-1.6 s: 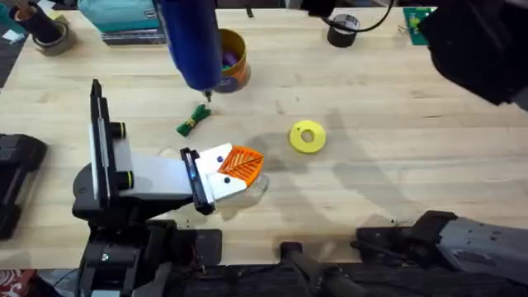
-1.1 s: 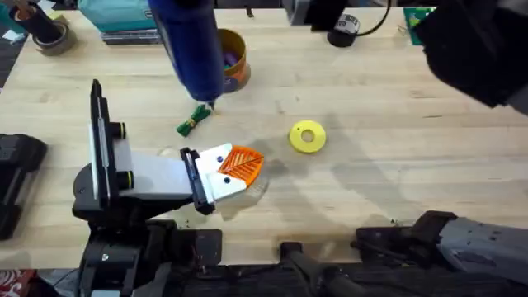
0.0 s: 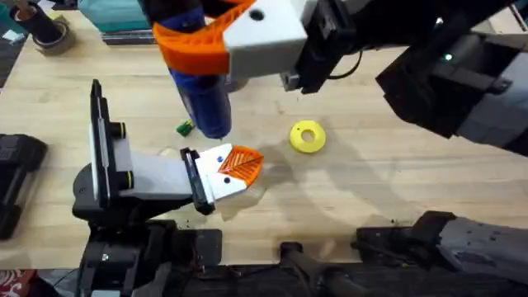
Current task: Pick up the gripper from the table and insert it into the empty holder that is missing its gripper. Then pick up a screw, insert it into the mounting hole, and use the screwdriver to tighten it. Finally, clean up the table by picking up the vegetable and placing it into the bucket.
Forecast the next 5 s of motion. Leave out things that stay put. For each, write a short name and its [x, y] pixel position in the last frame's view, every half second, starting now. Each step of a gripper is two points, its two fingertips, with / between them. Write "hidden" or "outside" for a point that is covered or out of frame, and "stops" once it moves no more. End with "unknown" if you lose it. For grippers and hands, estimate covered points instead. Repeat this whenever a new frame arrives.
blue electric screwdriver: [186, 45] [182, 51] [177, 56] [175, 64] [178, 71] [179, 75] [178, 74] [177, 73] [178, 74] [179, 76] [181, 79]
right gripper: [154, 30]/[163, 0] [150, 43]/[158, 9] [147, 57]/[154, 17] [152, 73]/[155, 32] [159, 81]/[161, 41] [164, 85]/[165, 47] [162, 84]/[164, 46] [162, 84]/[163, 47] [162, 85]/[163, 48] [163, 87]/[164, 51] [165, 90]/[165, 54]

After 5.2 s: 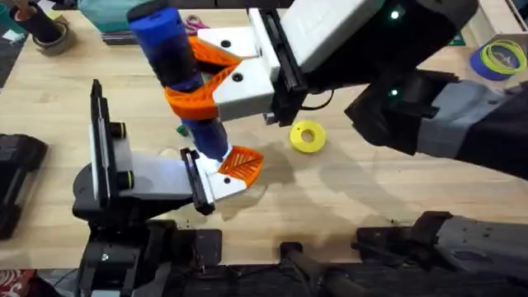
blue electric screwdriver: [181, 79] [182, 81] [182, 81] [182, 82] [183, 82] [184, 86] [184, 89] [185, 91] [185, 90] stops
right gripper: [165, 90]/[165, 54] [167, 92]/[167, 56] [167, 93]/[167, 57] [167, 94]/[167, 58] [168, 96]/[167, 59] [169, 101]/[168, 63] [171, 107]/[169, 66] [172, 108]/[169, 67] [172, 108]/[169, 67] [171, 105]/[169, 65] [175, 103]/[173, 64]

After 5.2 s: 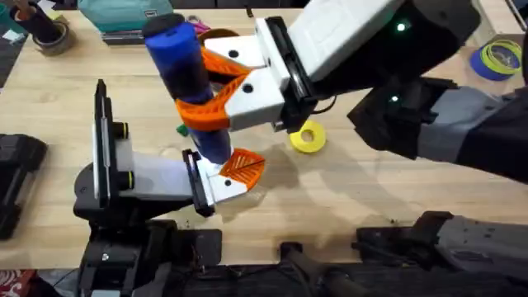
blue electric screwdriver: [189, 87] [191, 91] [191, 90] [188, 88] [187, 87] [186, 87] [185, 87] [184, 85] [179, 75] [174, 57] [176, 41]
right gripper: [177, 102]/[175, 64] [180, 107]/[178, 68] [178, 107]/[178, 67] [174, 102]/[176, 64] [173, 101]/[174, 64] [172, 102]/[173, 64] [172, 102]/[172, 63] [170, 100]/[171, 60] [163, 91]/[164, 47] [149, 61]/[153, 22] [133, 18]/[144, 4]

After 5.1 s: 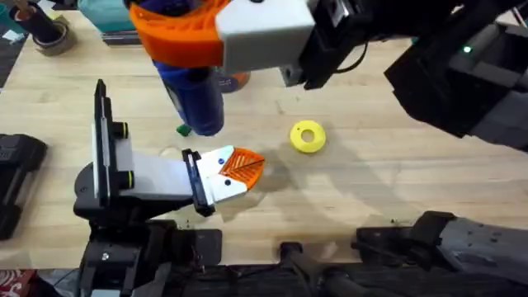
blue electric screwdriver: [177, 38] [177, 51] [179, 70] [180, 77] [180, 78] [181, 79] [183, 83] stops
right gripper: [130, 10]/[142, 0] [146, 47]/[153, 16] [162, 84]/[165, 41] [166, 92]/[168, 50] [166, 94]/[168, 52] [166, 95]/[168, 55] [168, 98]/[169, 59] stops

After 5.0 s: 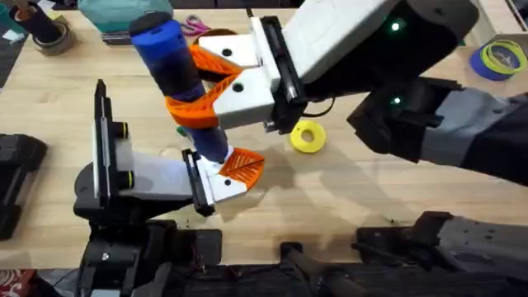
blue electric screwdriver: [181, 85] [182, 86] [186, 90] [186, 90] [185, 87] [184, 87] [181, 87] [197, 67] [235, 36] [319, 47] [371, 82]
right gripper: [165, 99]/[166, 61] [167, 101]/[168, 62] [172, 106]/[173, 66] [172, 105]/[173, 66] [172, 101]/[173, 64] [170, 101]/[171, 64] [165, 102]/[166, 64] [163, 60]/[168, 28] [189, 13]/[198, 0] [285, 41]/[298, 30] [347, 86]/[360, 68]

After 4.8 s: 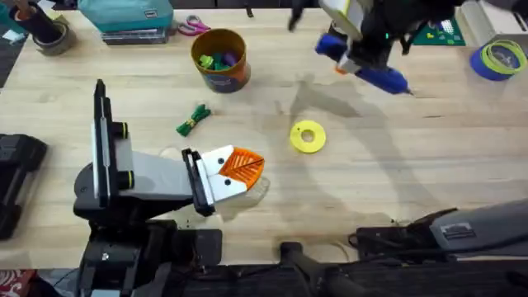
blue electric screwdriver: [363, 66] [382, 105] [378, 108] stops
left gripper: [263, 158]/[264, 162] [263, 158]/[264, 162] [263, 158]/[264, 162] [240, 129]/[260, 147] [216, 100]/[255, 132] [168, 81]/[223, 103] [185, 85]/[210, 111] [183, 107]/[202, 128] [184, 108]/[199, 124] [185, 109]/[196, 121] [186, 110]/[193, 117]
right gripper: [337, 71]/[351, 53] [361, 110]/[374, 92] [354, 125]/[375, 88] [379, 105]/[392, 74] [405, 85]/[409, 61] [408, 92]/[411, 76] [408, 96]/[411, 79] stops

